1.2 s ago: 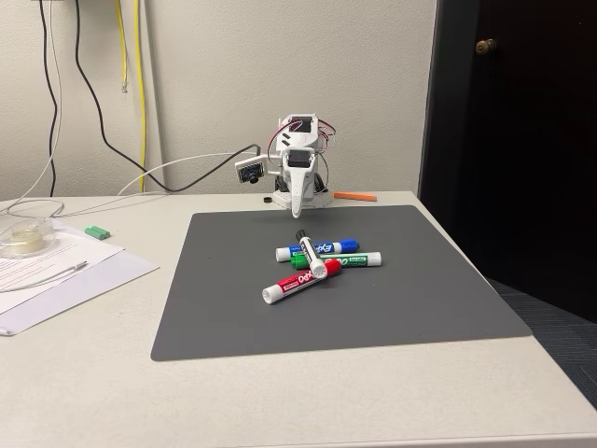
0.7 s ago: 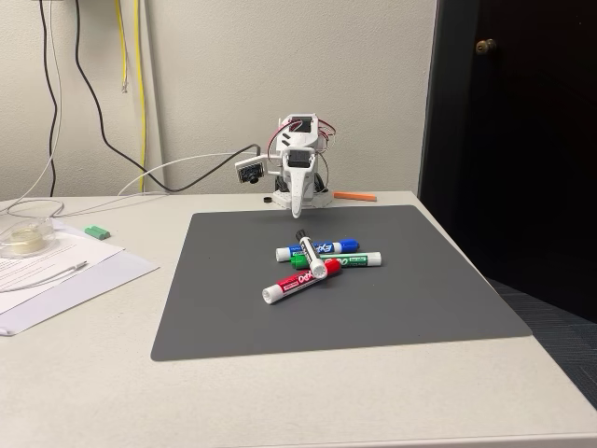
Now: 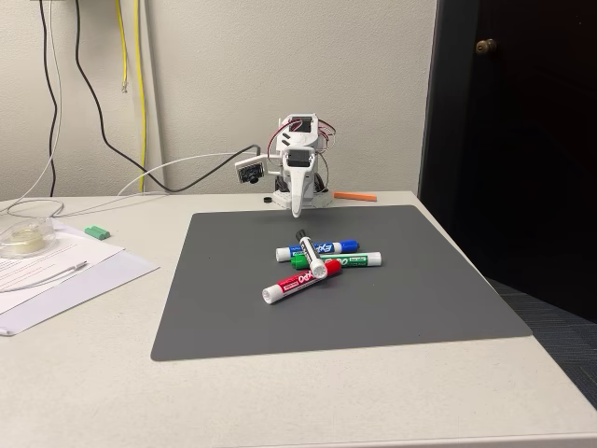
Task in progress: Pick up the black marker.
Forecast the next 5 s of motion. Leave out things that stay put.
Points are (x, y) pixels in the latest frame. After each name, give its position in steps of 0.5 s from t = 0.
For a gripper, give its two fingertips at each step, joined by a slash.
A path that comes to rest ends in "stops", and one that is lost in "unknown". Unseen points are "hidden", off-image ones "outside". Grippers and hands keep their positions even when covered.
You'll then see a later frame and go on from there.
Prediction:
black marker: (311, 254) (311, 254) (311, 254) (313, 255) (320, 258) (329, 265) (345, 272) (371, 288) (386, 294) (391, 294) (396, 295)
red marker: (301, 281) (301, 281) (301, 281) (302, 281) (307, 283) (313, 287) (317, 290) stops
white robot gripper: (296, 216)/(297, 217) (298, 187)/(300, 187) (303, 190)/(307, 189) (299, 235)/(312, 234) (292, 248)/(319, 248) (291, 251)/(321, 251) (291, 250)/(320, 252) (304, 244)/(315, 242) (333, 240)/(339, 238) (356, 245)/(361, 242) (376, 251)/(381, 248)

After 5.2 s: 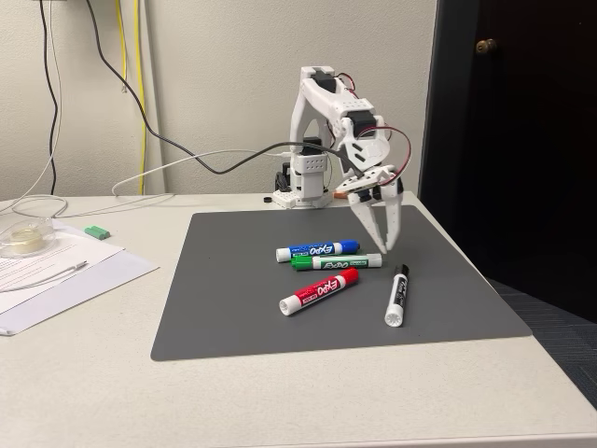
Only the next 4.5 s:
black marker: (397, 295) (402, 296) (401, 296) (401, 296) (391, 294) (388, 294) (381, 270) (340, 195) (298, 126) (282, 113)
white robot gripper: (384, 253)/(389, 250) (407, 263)/(415, 260) (390, 269)/(414, 263) (387, 277)/(419, 270) (380, 287)/(408, 282) (379, 289)/(400, 285) (375, 264)/(392, 261) (352, 186)/(365, 179) (311, 120)/(316, 116) (296, 108)/(298, 103)

